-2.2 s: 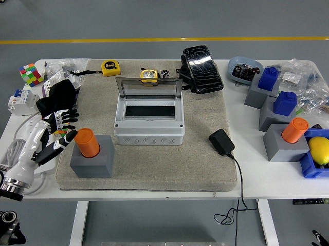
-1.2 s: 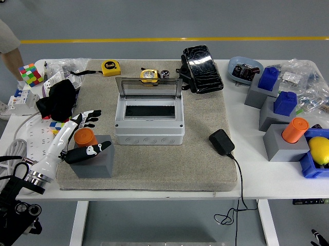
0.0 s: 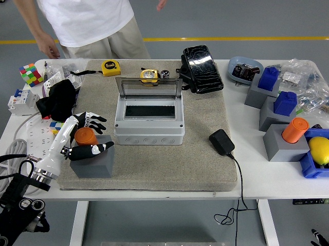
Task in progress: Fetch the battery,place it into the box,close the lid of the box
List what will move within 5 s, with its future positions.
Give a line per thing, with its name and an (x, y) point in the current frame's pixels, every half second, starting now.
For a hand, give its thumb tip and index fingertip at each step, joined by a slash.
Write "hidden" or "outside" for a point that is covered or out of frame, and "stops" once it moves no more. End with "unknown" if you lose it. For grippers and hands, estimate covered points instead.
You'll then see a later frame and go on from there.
orange cylindrical battery: (87, 142) (87, 142) (87, 143) (88, 143) (88, 139) (101, 125) (133, 108) (148, 103) (154, 102) (155, 104) hidden
left robot hand: (113, 143)/(106, 120) (113, 140)/(105, 119) (115, 142)/(107, 121) (116, 141)/(107, 123) (118, 136)/(109, 117) (131, 129)/(126, 108) (156, 124)/(161, 103) (166, 117)/(172, 100) (170, 115)/(176, 99) (170, 118)/(176, 101) (173, 112)/(180, 92)
human hand on the left: (59, 55)/(54, 59) (68, 35)/(65, 38) (91, 28)/(87, 31) (95, 27)/(91, 30) (94, 31)/(91, 34) (96, 33)/(92, 36) (97, 34)/(94, 37) (98, 35)/(95, 39) stops
human hand on the right: (157, 8)/(159, 10) (171, 65)/(181, 78) (173, 89)/(185, 101) (174, 91)/(184, 107) stops

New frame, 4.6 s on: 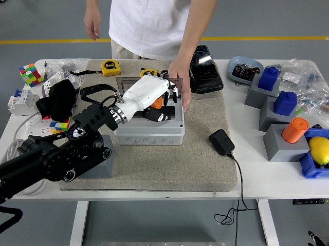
tinted transparent box lid: (150, 88) (150, 88) (150, 88) (150, 89) (149, 97) (149, 108) stops
left robot hand: (170, 118)/(176, 101) (174, 111)/(181, 90) (176, 100)/(178, 75) (172, 91)/(164, 69) (164, 103)/(156, 87) (151, 109)/(145, 94) (112, 86)/(113, 73) (53, 55)/(64, 47) (36, 40)/(52, 31) (45, 53)/(60, 47) (57, 76)/(66, 72)
right robot hand: (309, 232)/(308, 244) (310, 232)/(309, 244) (310, 231)/(309, 243) (312, 230)/(311, 242) (313, 229)/(312, 240) (314, 229)/(313, 240) (315, 227)/(314, 238) (317, 223)/(316, 234) (316, 217)/(315, 228) (316, 227)/(314, 238) outside
human hand on the left: (99, 37)/(95, 40) (99, 37)/(96, 40) (100, 37)/(96, 40) (100, 38)/(96, 41) (99, 36)/(96, 39) (94, 26)/(92, 29) (85, 15)/(86, 18) outside outside outside outside
human hand on the right: (173, 91)/(184, 107) (173, 91)/(184, 107) (174, 91)/(184, 107) (174, 90)/(184, 107) (174, 91)/(183, 107) (171, 89)/(184, 102) (169, 85)/(185, 96) outside outside outside outside

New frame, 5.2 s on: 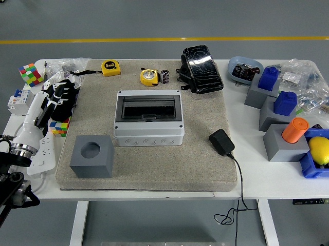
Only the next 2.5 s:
left robot hand: (62, 86)/(66, 83) (60, 94)/(63, 92) (33, 81)/(44, 80) (19, 76)/(30, 77) (26, 82)/(37, 82) (35, 81)/(45, 82)

